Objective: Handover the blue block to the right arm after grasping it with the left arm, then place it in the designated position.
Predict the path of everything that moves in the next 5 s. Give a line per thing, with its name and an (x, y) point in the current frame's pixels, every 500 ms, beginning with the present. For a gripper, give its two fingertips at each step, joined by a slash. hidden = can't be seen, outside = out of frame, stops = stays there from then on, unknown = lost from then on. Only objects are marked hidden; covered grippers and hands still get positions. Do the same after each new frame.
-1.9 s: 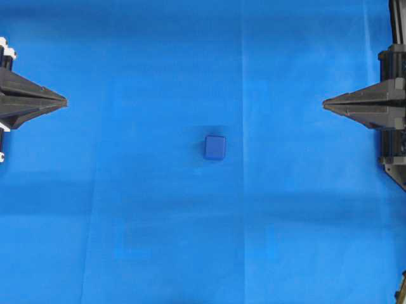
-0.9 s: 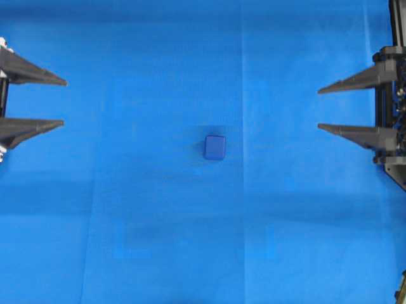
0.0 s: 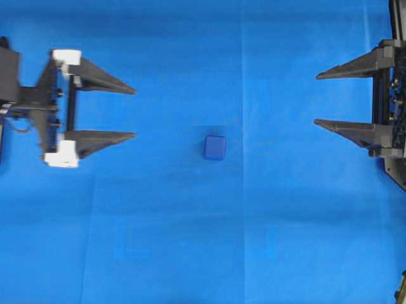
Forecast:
left gripper: (136, 92)/(135, 135) (211, 94)/(211, 139) (219, 101)/(220, 145) (227, 108)/(228, 151) (226, 113)/(226, 155) (223, 116)/(223, 156) (223, 116)/(223, 156) (223, 116)/(223, 156) (223, 119)/(223, 158) (221, 124)/(221, 160) (219, 130)/(219, 162)
right gripper: (316, 77)/(314, 122) (311, 77)/(308, 120) (310, 77)/(308, 120) stops

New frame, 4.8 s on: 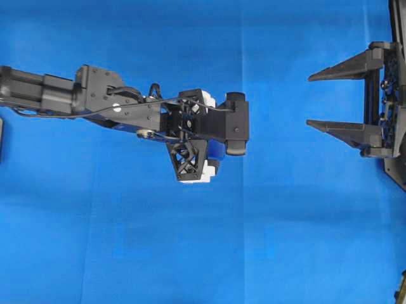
blue block: (215, 147) (215, 147) (215, 147) (213, 146) (209, 139) (203, 125) (201, 120) (200, 120) (200, 120) (201, 119) (197, 114)
left gripper: (219, 129)/(219, 162) (218, 130)/(218, 162) (217, 133)/(217, 161) (215, 134)/(215, 158) (212, 125)/(213, 152) (207, 108)/(209, 140) (205, 103)/(206, 137) (204, 102)/(206, 136) (204, 102)/(206, 136) (204, 101)/(207, 136) (201, 96)/(205, 133)

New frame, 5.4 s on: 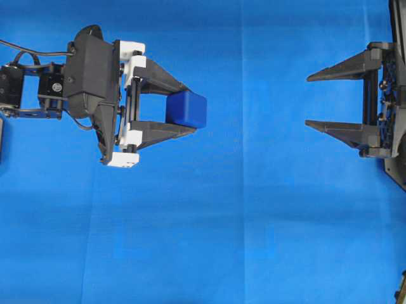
right gripper: (307, 79)/(305, 122) (306, 79)/(305, 122) (309, 84)/(305, 127) (314, 93)/(305, 119) (314, 94)/(304, 118) (313, 95)/(304, 118) (312, 95)/(303, 118) (301, 95)/(294, 119) (249, 97)/(249, 121) (193, 102)/(200, 124) (169, 103)/(185, 125)

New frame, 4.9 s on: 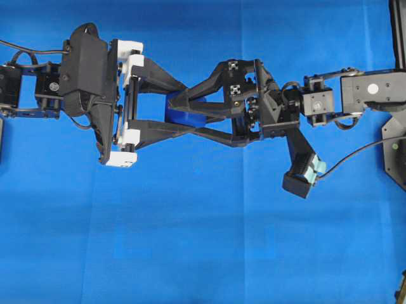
blue block: (186, 109) (186, 108) (185, 106) (185, 104) (214, 102) (244, 102) (255, 103) (257, 103) stops
right gripper: (169, 103)/(185, 125) (168, 103)/(184, 124) (167, 102)/(184, 122) (167, 99)/(183, 121) (196, 96)/(209, 119) (227, 95)/(238, 120) (239, 84)/(244, 122) (242, 83)/(245, 123) (244, 84)/(246, 124) stops

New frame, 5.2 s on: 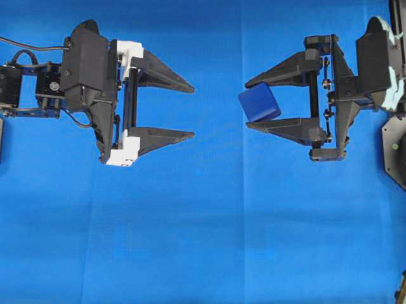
blue block: (259, 102) (264, 105) (267, 106) (269, 107) (273, 109) (260, 116) (229, 132) (206, 144) (203, 145) (207, 146) (215, 147)
right gripper: (245, 85)/(246, 124) (250, 88)/(250, 126) (254, 90)/(253, 126) (256, 91)/(255, 127) (260, 93)/(258, 128) (247, 101)/(246, 134) (218, 117)/(217, 148) (196, 131)/(195, 159) (193, 132)/(191, 159) (194, 131)/(192, 159) (195, 129)/(193, 159)

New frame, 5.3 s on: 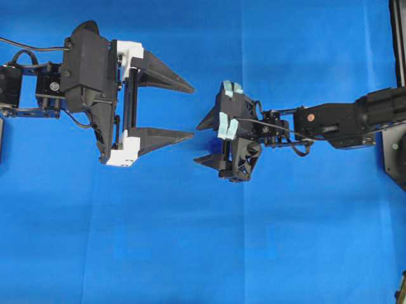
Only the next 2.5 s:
right gripper: (196, 128)/(193, 160) (224, 108)/(222, 145) (251, 88)/(250, 131) (257, 83)/(257, 128) stops

